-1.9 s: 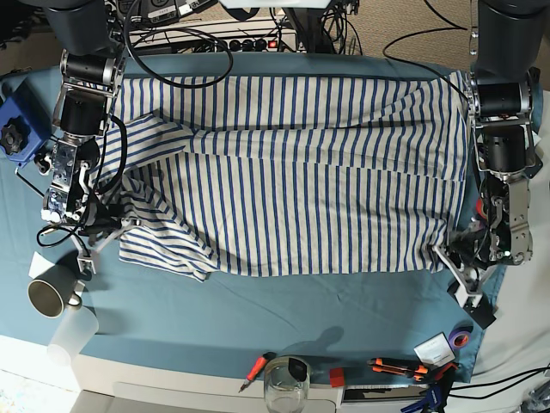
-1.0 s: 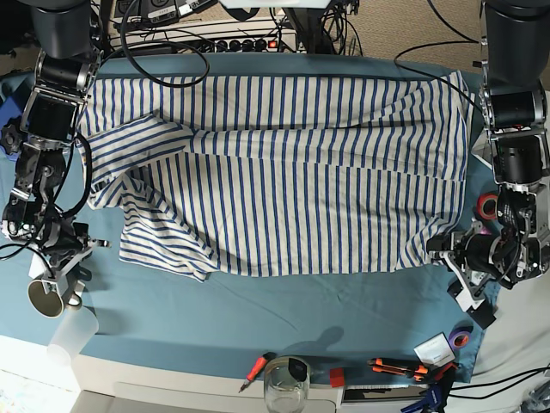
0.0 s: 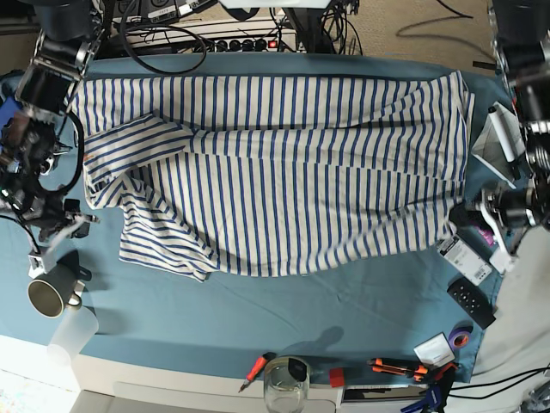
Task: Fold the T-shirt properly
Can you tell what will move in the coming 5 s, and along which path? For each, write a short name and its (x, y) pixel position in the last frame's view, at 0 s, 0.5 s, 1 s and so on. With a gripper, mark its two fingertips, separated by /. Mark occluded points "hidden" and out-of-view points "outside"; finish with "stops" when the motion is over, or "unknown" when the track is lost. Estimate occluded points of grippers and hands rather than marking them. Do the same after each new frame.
blue and white striped T-shirt: (273, 171) (268, 163) (268, 163) (268, 163) (268, 163) (269, 163) (269, 163) (270, 161) (271, 158) (272, 154) (272, 153)
robot's left gripper: (453, 235)/(452, 235) (452, 181)/(451, 181) (458, 186)/(457, 186) (458, 187)/(457, 187) (458, 187)/(457, 187) (458, 187)/(457, 187) (458, 181)/(457, 180) (457, 168)/(456, 168) (457, 169)/(456, 168) (457, 164)/(456, 164) (461, 167)/(460, 167)
robot's right gripper: (88, 225)/(87, 224) (75, 207)/(75, 207) (75, 236)/(63, 235) (111, 252)/(99, 250) (130, 238)/(117, 235) (134, 235)/(134, 235) (138, 243)/(137, 243) (141, 228)/(140, 228) (104, 185)/(103, 185) (48, 156)/(47, 156) (62, 172)/(58, 172)

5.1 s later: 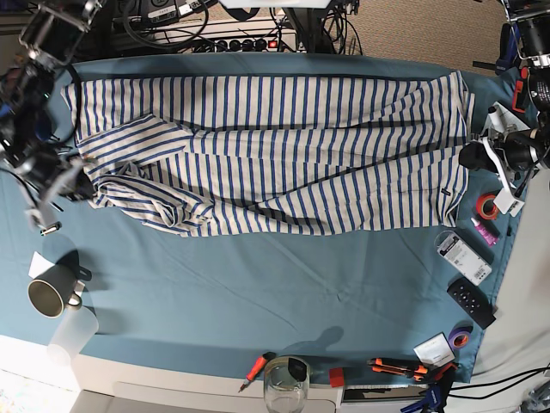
blue and white striped T-shirt: (272, 153) (272, 153) (272, 153) (272, 153) (272, 153) (272, 153) (270, 148) (270, 146) (270, 140) (270, 131) (270, 130)
robot's left gripper: (461, 167)/(460, 167) (461, 167)/(460, 167) (461, 167)/(460, 167) (461, 167)/(460, 167) (461, 167)/(460, 167) (461, 167)/(460, 167) (461, 167)/(460, 167) (461, 167)/(460, 166) (457, 147)/(456, 146) (454, 121)/(453, 120) (470, 124)/(470, 124)
robot's right gripper: (81, 179)/(74, 180) (137, 199)/(125, 206) (161, 200)/(151, 204) (140, 225)/(140, 225) (117, 214)/(117, 214) (140, 199)/(127, 203) (131, 192)/(129, 194) (111, 214)/(109, 215) (103, 180)/(101, 180) (94, 147)/(92, 147) (103, 128)/(101, 129)

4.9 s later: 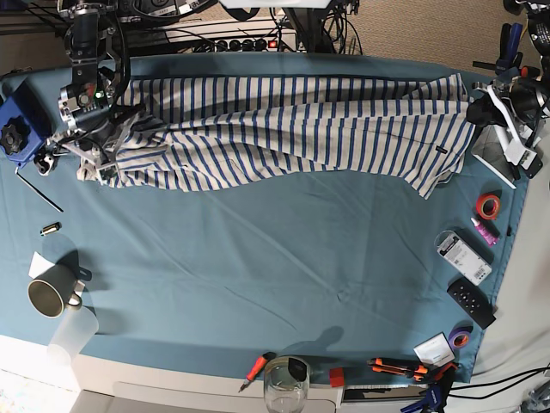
blue and white striped T-shirt: (270, 130) (270, 130) (270, 129) (270, 129) (270, 129) (270, 129) (270, 129) (269, 129) (270, 131) (275, 130) (251, 129)
robot's left gripper: (470, 124)/(470, 124) (470, 123)/(469, 123) (474, 109)/(459, 102) (485, 124)/(467, 115) (486, 149)/(463, 144) (482, 132)/(462, 131) (468, 142)/(450, 141) (468, 131)/(450, 131) (431, 141)/(428, 141) (466, 146)/(462, 145) (410, 140)/(406, 138)
robot's right gripper: (100, 133)/(98, 134) (114, 105)/(103, 109) (113, 111)/(101, 116) (100, 134)/(87, 138) (105, 138)/(92, 141) (106, 145)/(93, 148) (107, 148)/(93, 151) stops

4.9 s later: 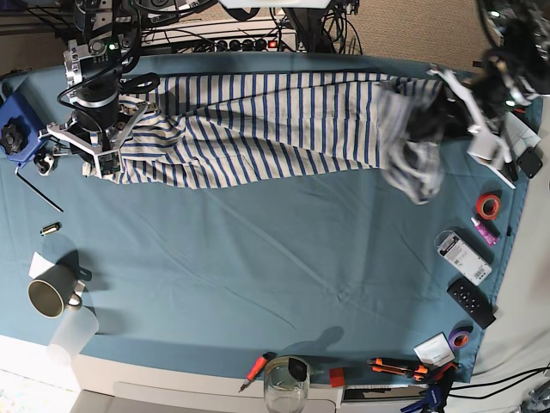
blue and white striped T-shirt: (260, 129) (218, 128) (207, 130) (206, 131) (201, 130) (199, 124) stops
robot's left gripper: (431, 144)/(428, 142) (316, 133)/(313, 129) (241, 137)/(237, 133) (231, 149)/(228, 146) (217, 150)/(214, 146) (195, 140)/(178, 120) (221, 123)/(214, 116) (262, 130)/(261, 130) (263, 127)/(263, 127) (260, 124)/(259, 123) (260, 122)/(259, 122)
robot's right gripper: (107, 150)/(94, 153) (69, 148)/(56, 148) (19, 129)/(7, 127) (21, 125)/(10, 123) (21, 127)/(10, 124) (24, 129)/(13, 126) (24, 129)/(13, 126) (39, 133)/(27, 131) (57, 133)/(45, 132) (69, 139)/(57, 139) (77, 129)/(54, 128)

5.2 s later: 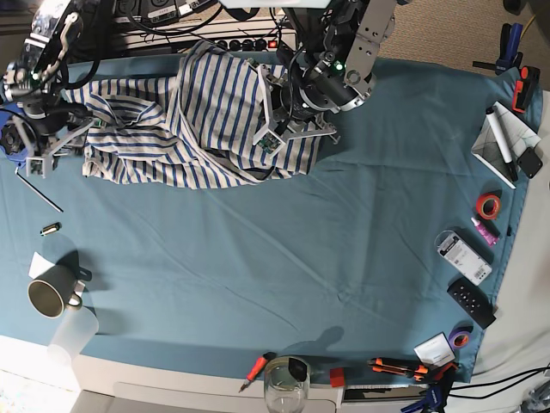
blue and white striped T-shirt: (199, 123) (199, 123) (198, 124) (163, 144) (137, 160) (150, 158) (158, 153) (166, 149) stops
robot's left gripper: (260, 122)/(259, 122) (260, 122)/(259, 121) (260, 122)/(259, 121) (260, 122)/(259, 121) (251, 118)/(251, 117) (286, 128)/(285, 128) (335, 133)/(334, 132) (337, 133)/(336, 133) (337, 133)/(336, 133) (336, 131)/(335, 131) (277, 134)/(276, 133)
robot's right gripper: (82, 146)/(59, 145) (101, 134)/(82, 130) (97, 132)/(94, 131) (79, 170)/(76, 169) (36, 206)/(33, 205) (80, 213)/(78, 213) (107, 184)/(104, 186) (137, 156)/(135, 159) (180, 134)/(177, 138) (175, 159)/(169, 167) (61, 182)/(59, 183)

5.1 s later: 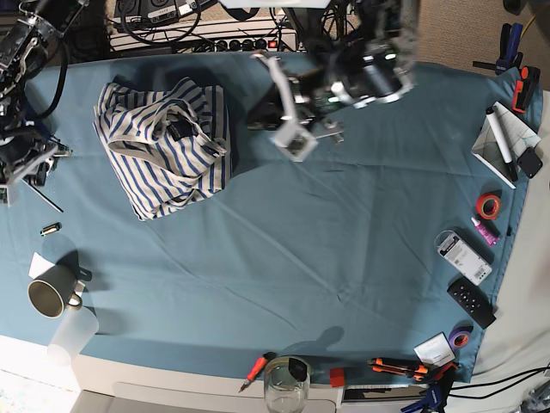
robot's left gripper: (255, 129)/(255, 128) (188, 135)/(188, 135) (184, 154)/(184, 154) (210, 139)/(209, 138) (221, 160)/(221, 159) (236, 185)/(235, 184) (184, 157)/(183, 156) (203, 152)/(203, 152) (232, 192)/(232, 191) (317, 226)/(316, 226) (404, 196)/(403, 196)
robot's right gripper: (48, 178)/(46, 178) (39, 149)/(36, 149) (35, 147)/(33, 147) (35, 151)/(33, 151) (76, 162)/(74, 162) (129, 150)/(127, 151) (140, 166)/(138, 167) (147, 166)/(146, 166) (122, 174)/(120, 174) (97, 183)/(96, 184) (104, 175)/(103, 175)

